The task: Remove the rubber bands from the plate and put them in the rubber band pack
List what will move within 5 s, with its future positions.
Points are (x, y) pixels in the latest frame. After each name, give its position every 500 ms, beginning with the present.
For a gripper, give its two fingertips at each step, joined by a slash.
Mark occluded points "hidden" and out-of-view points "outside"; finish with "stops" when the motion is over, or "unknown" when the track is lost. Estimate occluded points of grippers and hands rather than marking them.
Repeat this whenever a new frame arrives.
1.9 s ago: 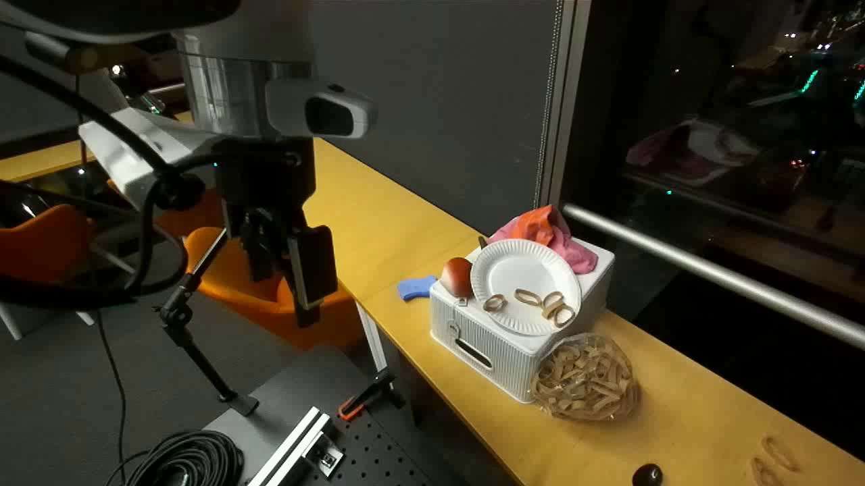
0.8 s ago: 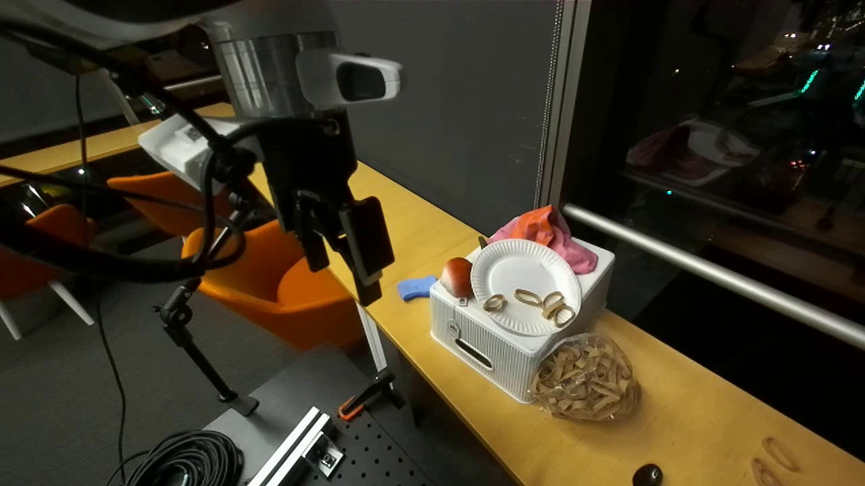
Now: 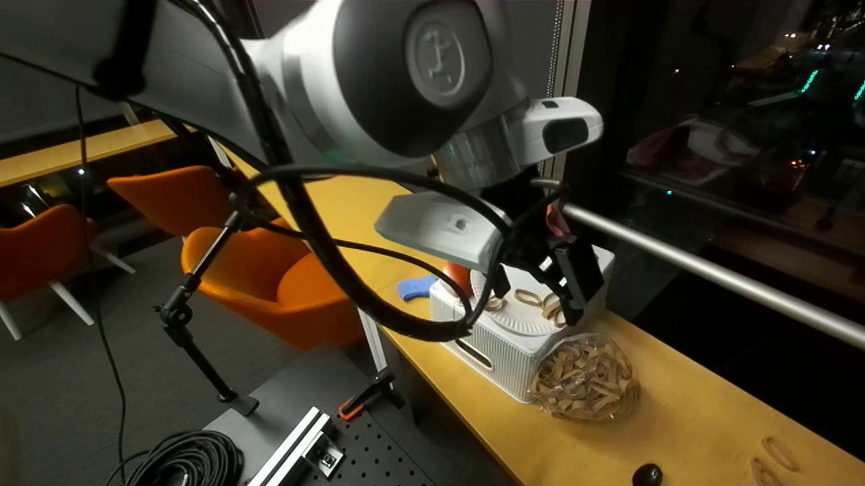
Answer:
gripper: (573, 319)/(507, 295) (596, 317)/(537, 297) (567, 301)/(522, 284) (531, 287)/(492, 270) (530, 294)/(490, 276) (555, 301)/(514, 279) (569, 306)/(529, 283) (577, 298)/(539, 276) (564, 298)/(528, 274) (567, 322)/(530, 296) (587, 324)/(545, 300)

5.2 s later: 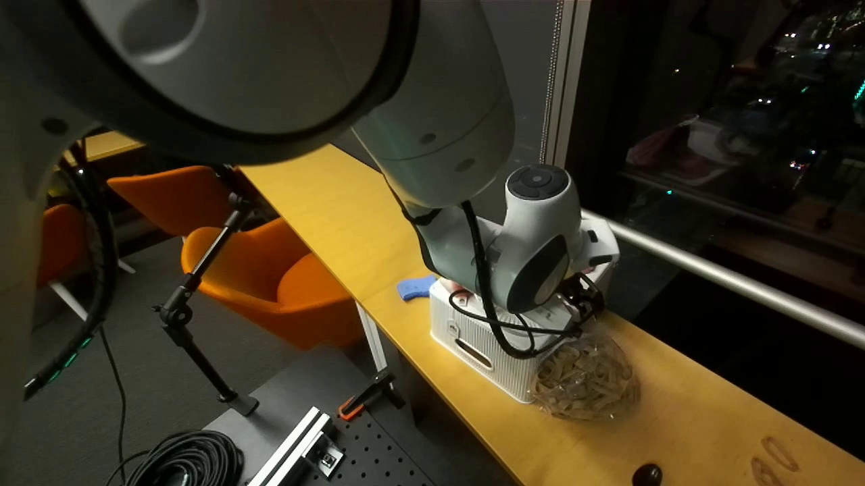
tan rubber band: hidden hidden hidden hidden hidden hidden hidden hidden hidden (557, 354) (574, 377)
tan rubber band: hidden hidden hidden hidden hidden hidden hidden hidden hidden (562, 357) (580, 379)
tan rubber band: hidden hidden hidden hidden hidden hidden hidden hidden hidden (566, 359) (584, 382)
gripper: (584, 315)/(543, 293) (568, 310)/(529, 289) (569, 315)/(530, 293) (567, 321)/(532, 300) (559, 317)/(546, 308) (554, 307)/(552, 305) (549, 315)/(547, 313) (552, 377)/(550, 375) (577, 371)/(574, 369) (559, 350)/(557, 348) (576, 375)/(574, 373)

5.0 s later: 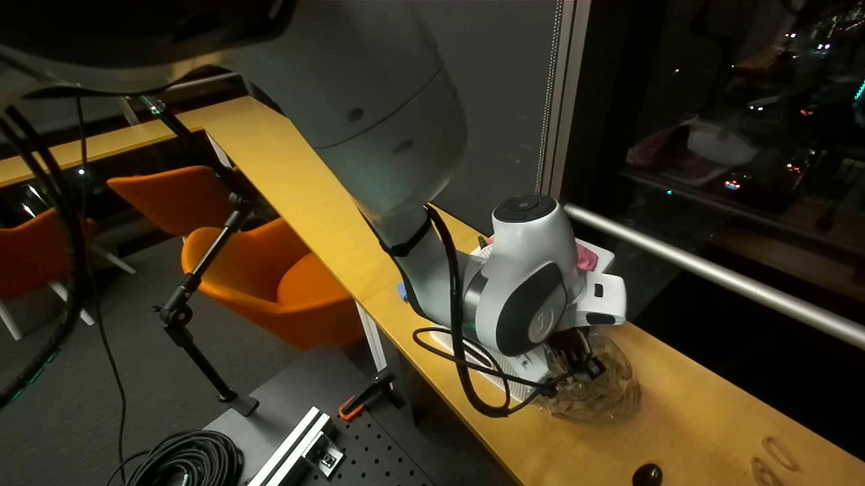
gripper: (576, 375)/(574, 373) (605, 374)/(603, 372) (603, 369)/(590, 357) (604, 388)/(569, 356) (588, 307)/(551, 280) (520, 274)/(492, 248) (518, 294)/(491, 265) (509, 302)/(483, 273) (506, 313)/(480, 282) (508, 317)/(489, 294) (503, 311)/(500, 306)

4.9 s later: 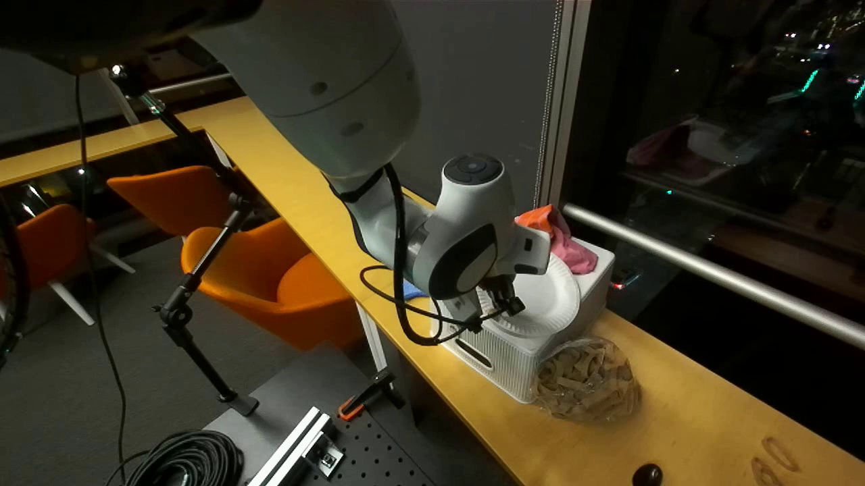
tan rubber band: (493, 306) (495, 308) (498, 312) (498, 312) (498, 312) (499, 313) (501, 313) (504, 313) (523, 328) (548, 349) (574, 371)
gripper: (504, 312)/(498, 305) (505, 311)/(505, 311) (512, 317)/(510, 315) (518, 324)/(501, 302) (517, 323)/(495, 295) (514, 320)/(491, 292) (508, 319)/(495, 304) (503, 313)/(502, 312) (522, 339)/(521, 338) (562, 385)/(561, 383) (571, 369)/(570, 367)

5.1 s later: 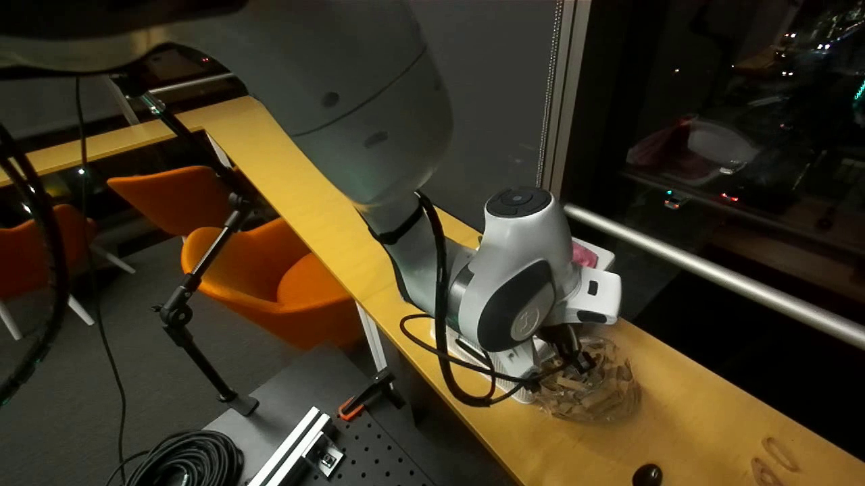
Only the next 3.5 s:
gripper: (571, 367)/(570, 366) (582, 375)/(576, 367) (589, 371)/(563, 342) (579, 365)/(546, 326) (697, 388)/(643, 339) outside/(788, 332) (784, 344)/(736, 284) (765, 358)/(724, 299)

